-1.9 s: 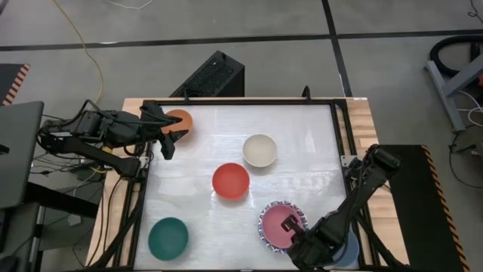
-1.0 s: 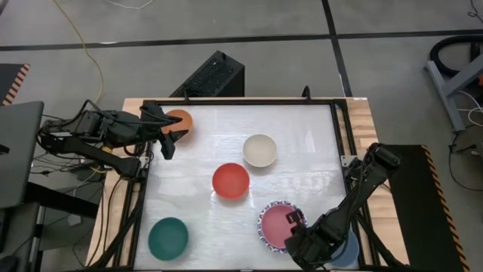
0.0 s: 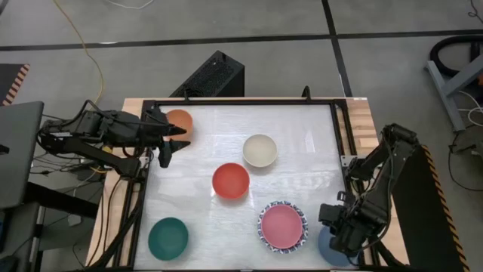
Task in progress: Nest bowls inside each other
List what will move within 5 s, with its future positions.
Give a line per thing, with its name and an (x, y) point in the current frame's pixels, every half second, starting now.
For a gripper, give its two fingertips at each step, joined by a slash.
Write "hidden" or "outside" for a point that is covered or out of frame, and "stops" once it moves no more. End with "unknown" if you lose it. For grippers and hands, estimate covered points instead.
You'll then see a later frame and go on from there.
blue bowl: (338, 246) (338, 246) (338, 246) (338, 246) (338, 246) (338, 245) (333, 241) (320, 233) (285, 217) (289, 222) (291, 225)
robot's left gripper: (188, 132)/(191, 142) (196, 136)/(200, 145) (194, 131)/(197, 140) (192, 129)/(195, 139) (191, 127)/(195, 136) (190, 124)/(194, 134) (189, 123)/(194, 133) (185, 126)/(189, 136) (179, 127)/(184, 137) stops
robot's right gripper: (333, 229)/(335, 221) (334, 219)/(335, 211) (333, 220)/(333, 212) (334, 227)/(333, 219) (335, 229)/(335, 222) (340, 227)/(340, 227) (336, 229)/(336, 229) (327, 220)/(327, 219) (285, 201)/(285, 200) (288, 206)/(288, 206) (291, 208)/(291, 208)

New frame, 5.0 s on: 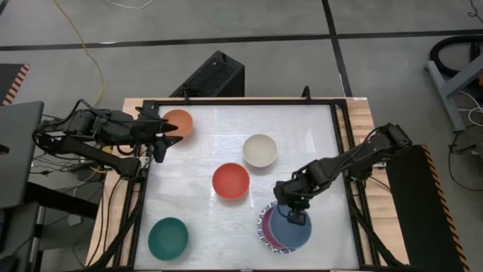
robot's right gripper: (291, 208)/(291, 208) (288, 210)/(288, 209) (287, 209)/(287, 206) (284, 208)/(285, 199) (266, 176)/(266, 167) (252, 147)/(254, 140) (252, 156)/(252, 148) (257, 163)/(257, 155) (257, 169)/(256, 162) (260, 170)/(259, 164) (261, 165)/(261, 164)

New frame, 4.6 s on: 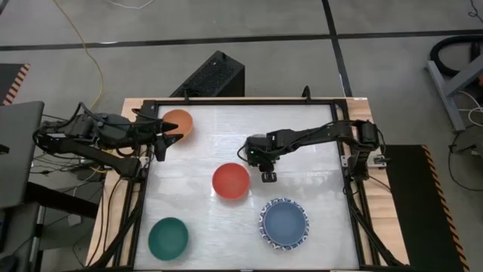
cream bowl: (260, 150) (265, 149) (271, 147) (278, 172) (284, 196) (288, 211) (289, 217) (287, 220) stops
robot's right gripper: (261, 169)/(260, 163) (260, 163)/(260, 162) (269, 167)/(269, 167) (294, 226)/(293, 226) (295, 232)/(295, 232) (296, 236)/(296, 235) (296, 239)/(295, 237) (287, 245)/(284, 236) (286, 247)/(284, 236) (279, 230)/(278, 222) (248, 169)/(250, 163)

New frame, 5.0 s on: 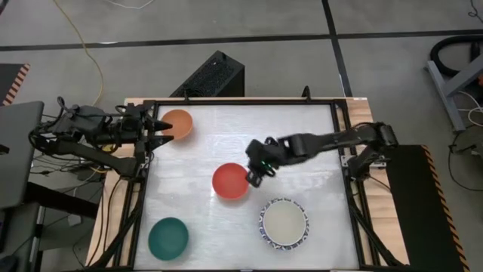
red bowl: (231, 181) (231, 181) (231, 181) (231, 181) (250, 195) (269, 210) (282, 219) (284, 222) stops
robot's left gripper: (173, 126)/(174, 137) (173, 128)/(174, 139) (173, 128)/(174, 139) (173, 129)/(174, 140) (172, 129)/(174, 140) (172, 131)/(173, 142) (172, 131)/(173, 142) (173, 131)/(175, 142) (183, 133)/(187, 143) (174, 120)/(181, 127) (175, 108)/(181, 115)
robot's right gripper: (248, 169)/(250, 163) (240, 168)/(243, 164) (238, 169)/(244, 161) (237, 173)/(242, 166) (239, 171)/(240, 171) (270, 192)/(270, 192) (297, 204)/(297, 203) (296, 209)/(298, 206) (291, 210)/(297, 204) (289, 203)/(295, 197) (294, 206)/(299, 200)

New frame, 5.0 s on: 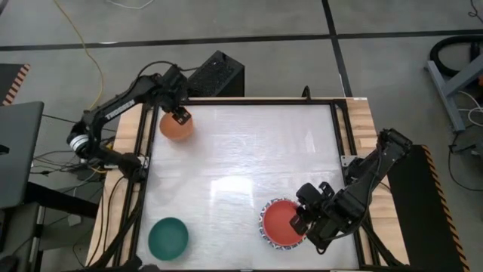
orange bowl: (176, 125) (176, 125) (176, 125) (176, 125) (176, 125) (182, 130) (189, 127) (200, 120) (212, 119) (224, 120) (234, 122)
robot's left gripper: (175, 108)/(181, 115) (172, 110)/(179, 116) (172, 120)/(178, 126) (165, 109)/(172, 116) (164, 114)/(171, 120) (173, 127)/(173, 128) (178, 123)/(178, 123) (188, 113)/(188, 113) (198, 111)/(198, 111) (214, 110)/(214, 110) (219, 111)/(219, 111)
robot's right gripper: (294, 206)/(299, 200) (296, 208)/(301, 202) (295, 207)/(301, 200) (294, 205)/(300, 198) (293, 203)/(299, 197) (293, 203)/(298, 197) (287, 179)/(295, 175) (255, 152)/(261, 147) (241, 134)/(248, 127) (239, 122)/(247, 116) (249, 116)/(254, 113)

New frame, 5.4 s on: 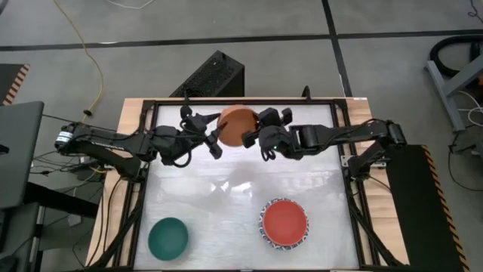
orange bowl: (238, 125) (263, 170) (281, 224) (301, 224) (291, 222) stops
robot's left gripper: (221, 114)/(227, 122) (199, 129)/(201, 144) (184, 158)/(181, 171) (190, 169)/(188, 182) (190, 171)/(187, 184) (187, 173)/(185, 186) (186, 174)/(184, 187) (178, 176)/(178, 188) (178, 176)/(179, 188) (165, 200)/(165, 212) (162, 213)/(164, 224)
robot's right gripper: (252, 115)/(253, 115) (269, 156)/(269, 156) (287, 210)/(287, 210) (313, 214)/(313, 214) (303, 211)/(303, 211) (297, 214)/(298, 214) (298, 212)/(301, 209) (296, 216)/(305, 208) (299, 211)/(306, 203) stops

